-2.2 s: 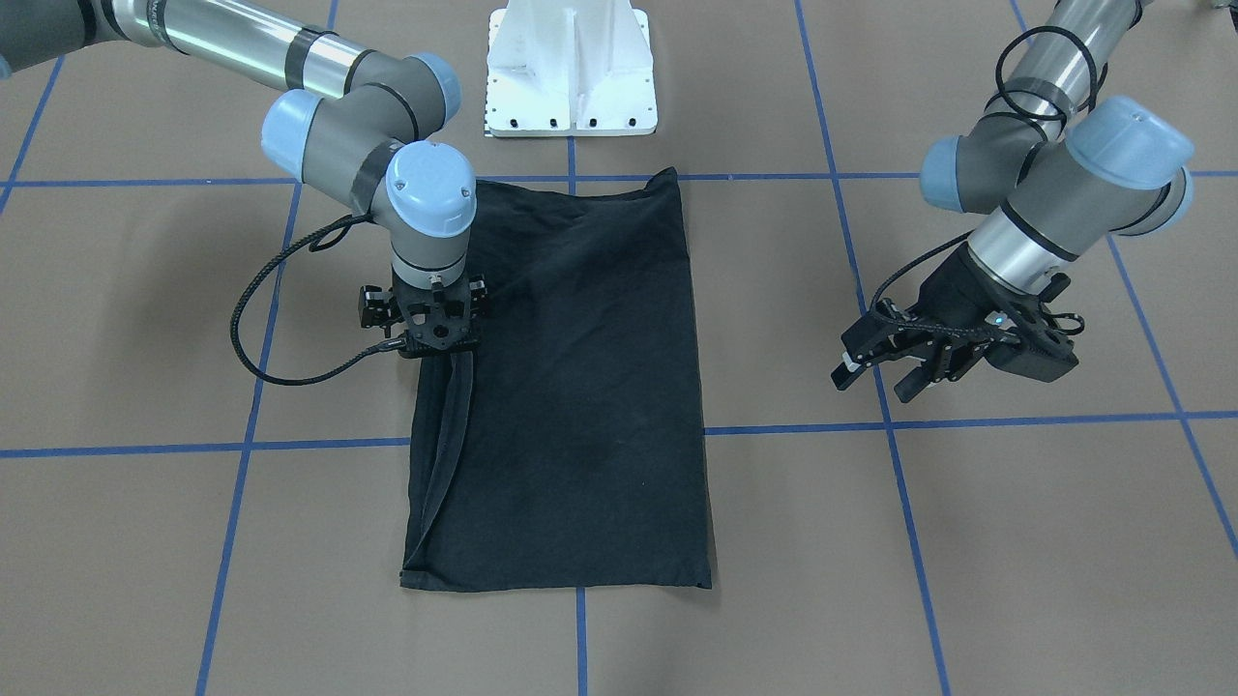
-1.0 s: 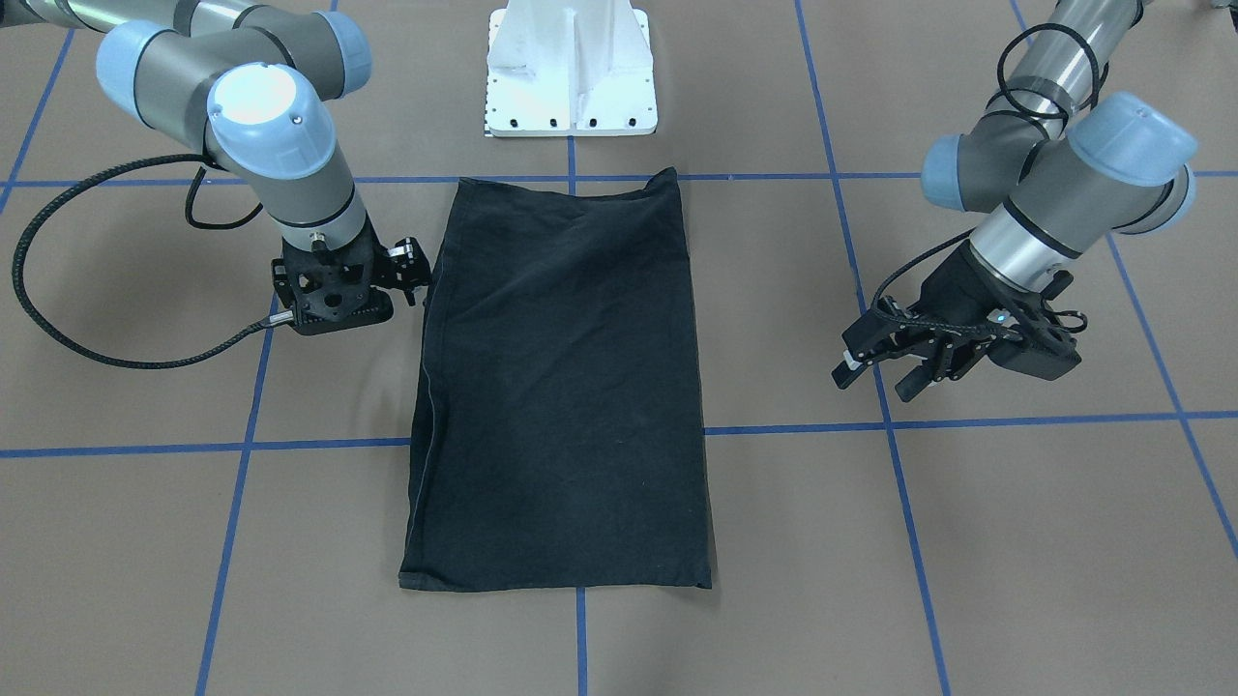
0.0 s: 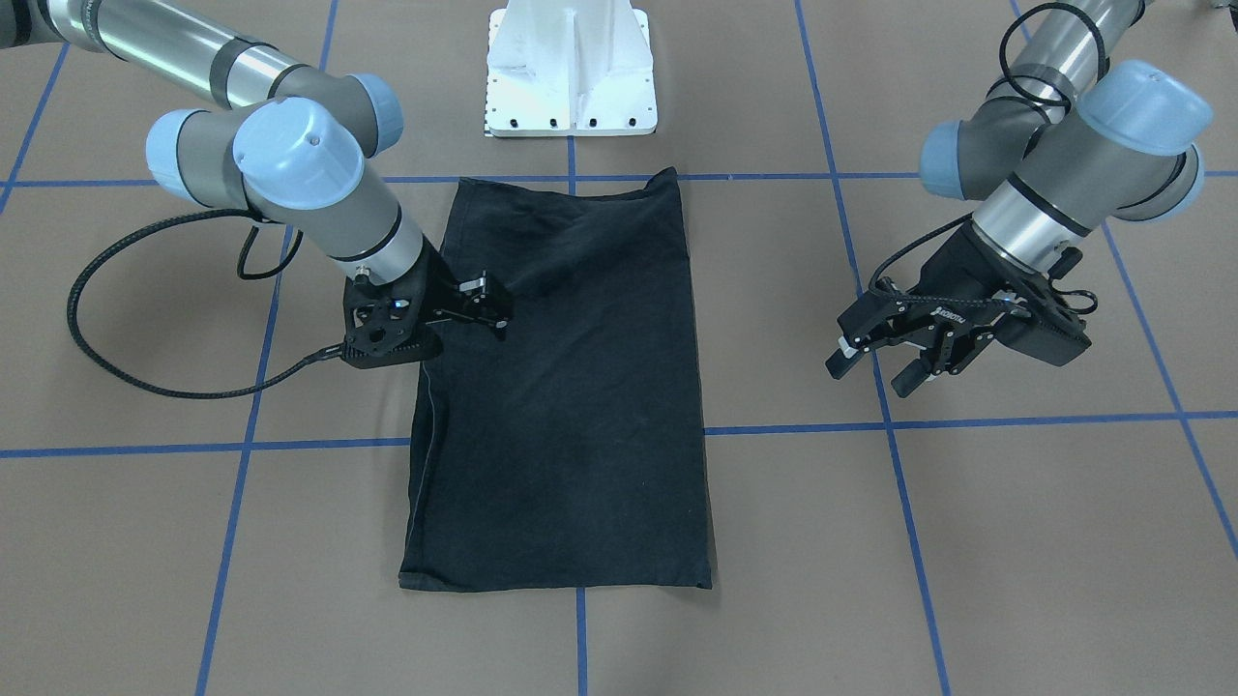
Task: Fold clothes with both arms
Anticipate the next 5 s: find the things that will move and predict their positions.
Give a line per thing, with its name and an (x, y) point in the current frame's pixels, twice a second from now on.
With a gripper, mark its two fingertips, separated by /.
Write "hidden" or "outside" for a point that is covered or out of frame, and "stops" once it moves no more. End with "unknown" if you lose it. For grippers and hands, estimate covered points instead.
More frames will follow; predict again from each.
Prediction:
robot's left gripper: (894, 393)/(833, 375) (895, 383)/(836, 365) (894, 374)/(837, 356) stops
robot's right gripper: (495, 337)/(424, 349) (541, 269)/(478, 267) (545, 229)/(489, 223) (519, 219)/(466, 211) (518, 205)/(465, 197) stops

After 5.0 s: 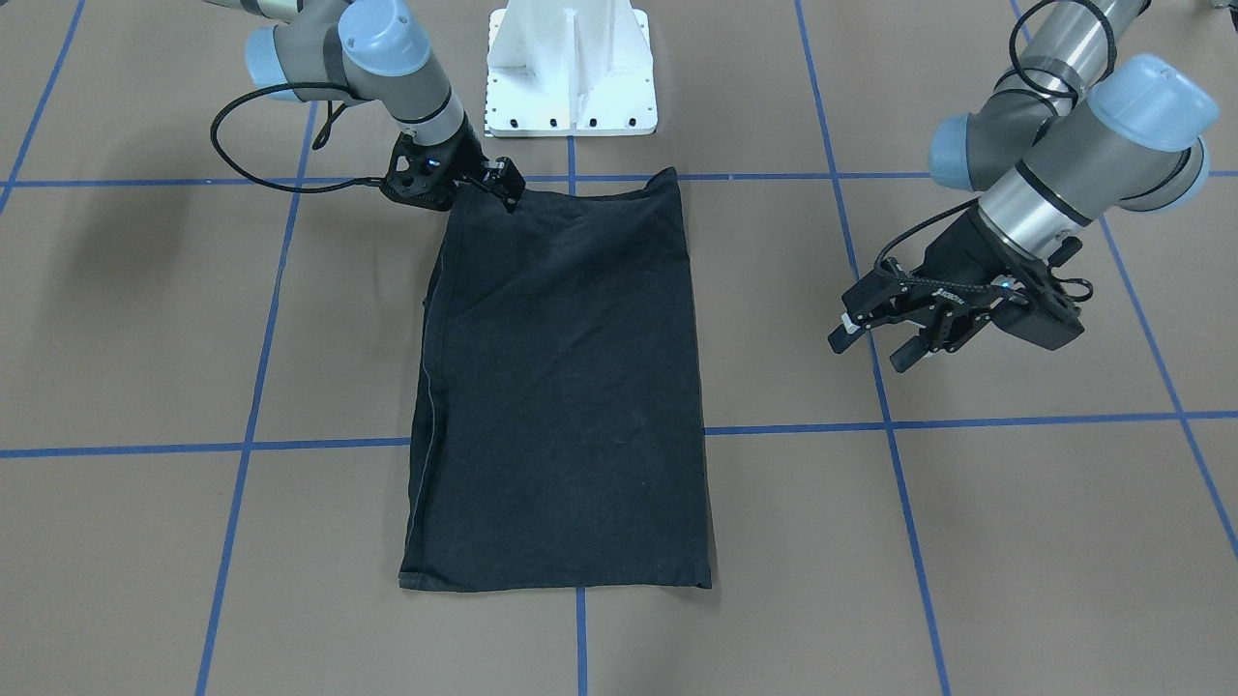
robot's left gripper: (891, 367)/(834, 349) (891, 367)/(834, 349) (890, 366)/(833, 347) (890, 365)/(833, 346) (890, 365)/(833, 346) (890, 366)/(833, 347) (890, 366)/(833, 346) (877, 354)/(820, 334) (767, 278)/(716, 261) (709, 219)/(661, 210) (695, 193)/(649, 188)
robot's right gripper: (511, 208)/(458, 197) (510, 207)/(457, 197) (510, 207)/(456, 197) (508, 208)/(455, 197) (503, 210)/(460, 201) (498, 211)/(470, 205) (486, 210)/(484, 209) (486, 209)/(484, 208) (491, 201)/(489, 200) stops

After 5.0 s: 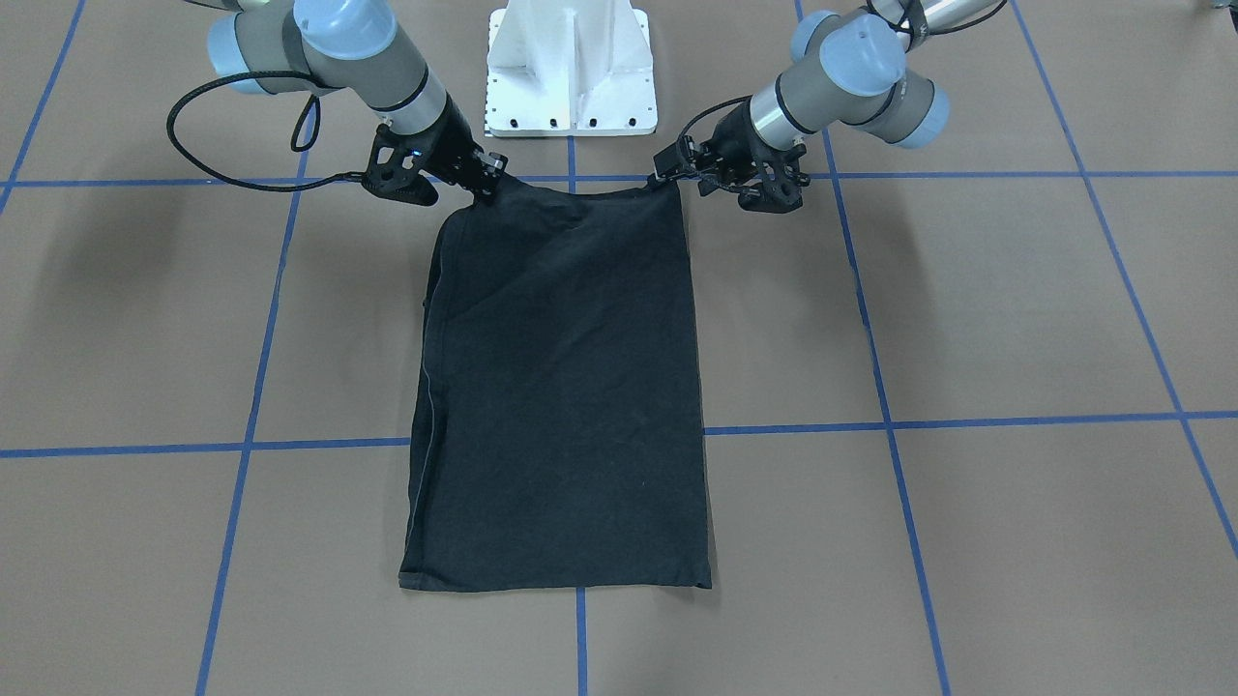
black garment: (561, 391) (561, 391) (561, 391) (561, 390) (561, 389) (555, 352) (551, 336) (548, 331) (545, 336) (544, 370) (544, 395)
robot's left gripper: (695, 194)/(649, 188) (686, 186)/(641, 181) (674, 183)/(638, 179) (657, 183)/(647, 182) (653, 173)/(651, 173) (654, 152)/(653, 152) (657, 107)/(656, 106) (648, 89)/(647, 88) (642, 161)/(640, 161) (657, 300)/(656, 300) (671, 381)/(670, 381)
robot's right gripper: (491, 199)/(488, 199) (491, 200)/(488, 200) (491, 201)/(488, 200) (493, 200)/(490, 199) (494, 191)/(492, 191) (483, 157)/(481, 157) (451, 115)/(448, 115) (435, 148)/(433, 148) (434, 205)/(431, 205) (444, 284)/(441, 283) (438, 375)/(436, 374)

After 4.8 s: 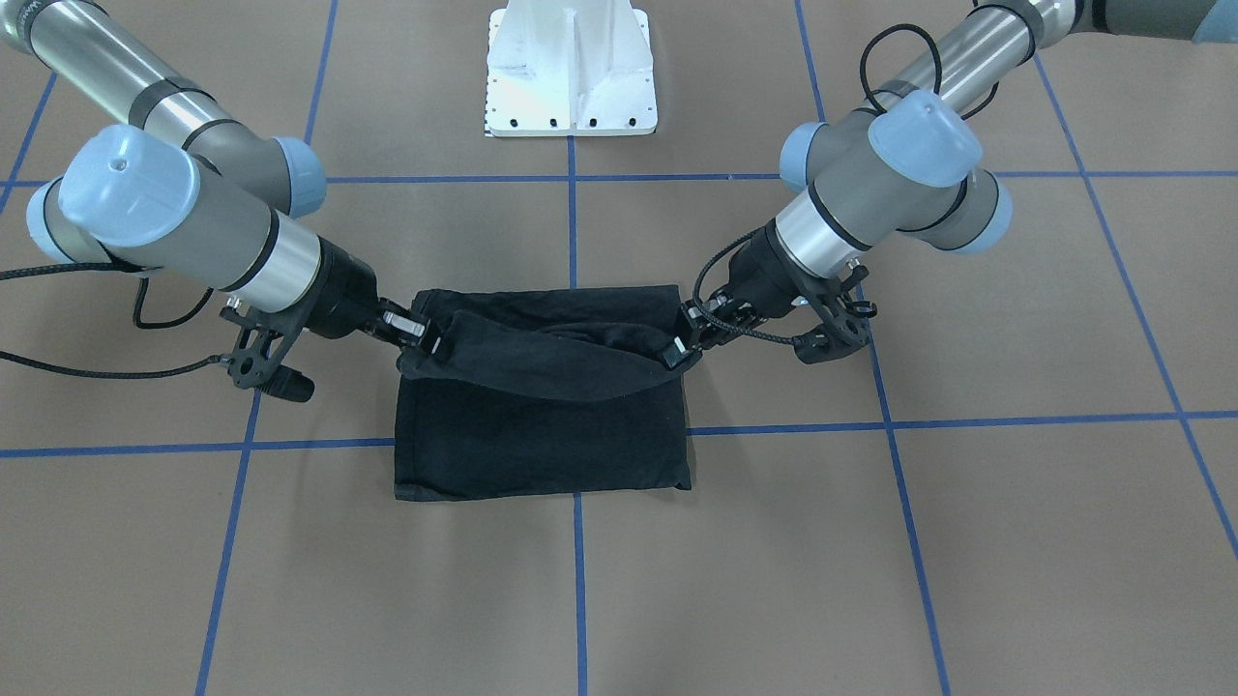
robot's left gripper: (670, 361)/(668, 361) (672, 421)/(671, 421) (683, 439)/(681, 440) (674, 442)/(672, 442) (701, 456)/(665, 468) (765, 465)/(717, 485) (831, 467)/(786, 485) (854, 464)/(810, 479) (851, 457)/(806, 469) (845, 447)/(798, 460) (840, 441)/(793, 452)
robot's right gripper: (448, 349)/(445, 348) (437, 428)/(434, 427) (448, 455)/(446, 453) (450, 459)/(446, 456) (463, 476)/(421, 451) (527, 447)/(469, 419) (552, 432)/(485, 414) (544, 429)/(477, 415) (547, 418)/(481, 405) (518, 447)/(449, 435) (482, 478)/(412, 465)

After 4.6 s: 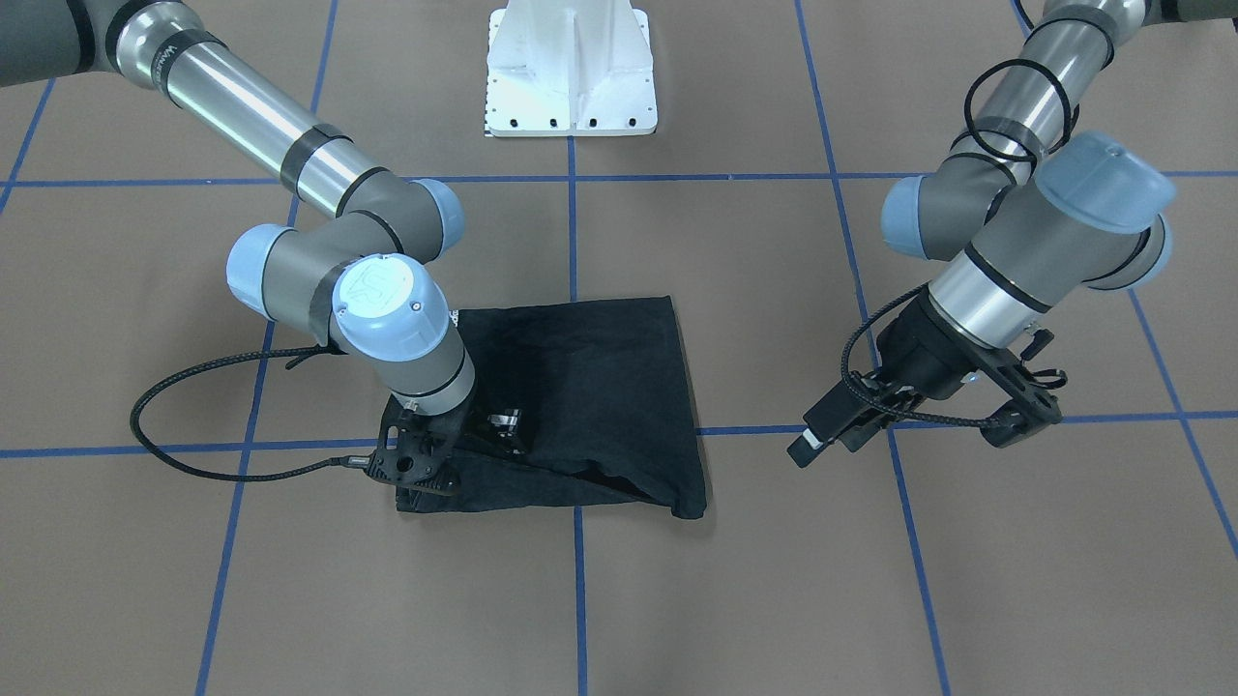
robot's left gripper: (844, 447)/(797, 459) (839, 440)/(792, 451) (847, 435)/(801, 445) (914, 437)/(870, 450) (982, 434)/(941, 449) stops
robot's right gripper: (513, 452)/(444, 439) (479, 481)/(408, 468) (481, 497)/(408, 484) (543, 457)/(467, 452) (586, 412)/(513, 411) (570, 413)/(496, 410) (554, 430)/(480, 428) (548, 442)/(478, 440) (537, 459)/(483, 458) (525, 468)/(480, 466) (541, 448)/(503, 448)

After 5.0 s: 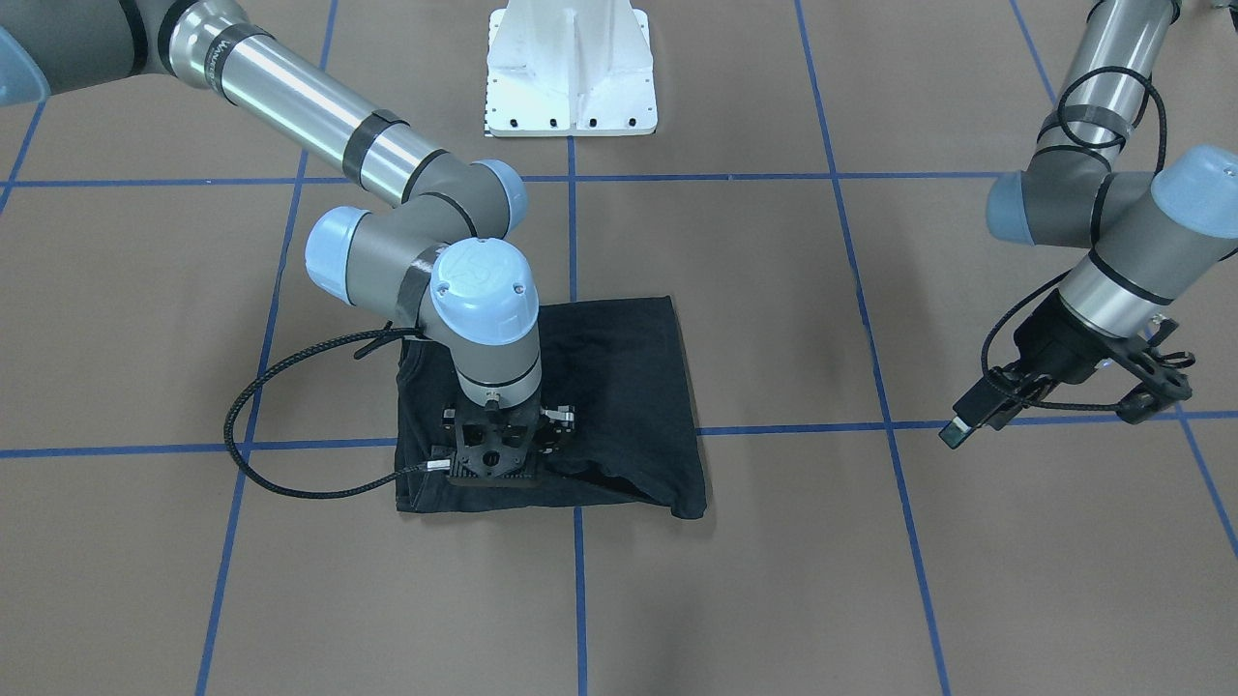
robot's left gripper: (987, 426)/(946, 441) (987, 425)/(946, 441) (987, 425)/(946, 440) (986, 425)/(946, 440) (985, 425)/(944, 440) (985, 424)/(945, 439) (986, 424)/(945, 439) (994, 430)/(949, 441) (1064, 449)/(1003, 447) (1169, 439)/(1097, 423) outside/(1220, 365)
robot's right gripper: (542, 448)/(502, 448) (512, 462)/(497, 462) (507, 467)/(491, 466) (521, 453)/(505, 452) (513, 457)/(499, 456) (494, 472)/(480, 472) (469, 495)/(457, 494) (405, 543)/(396, 543) (253, 586)/(240, 587) (112, 548)/(27, 547) outside

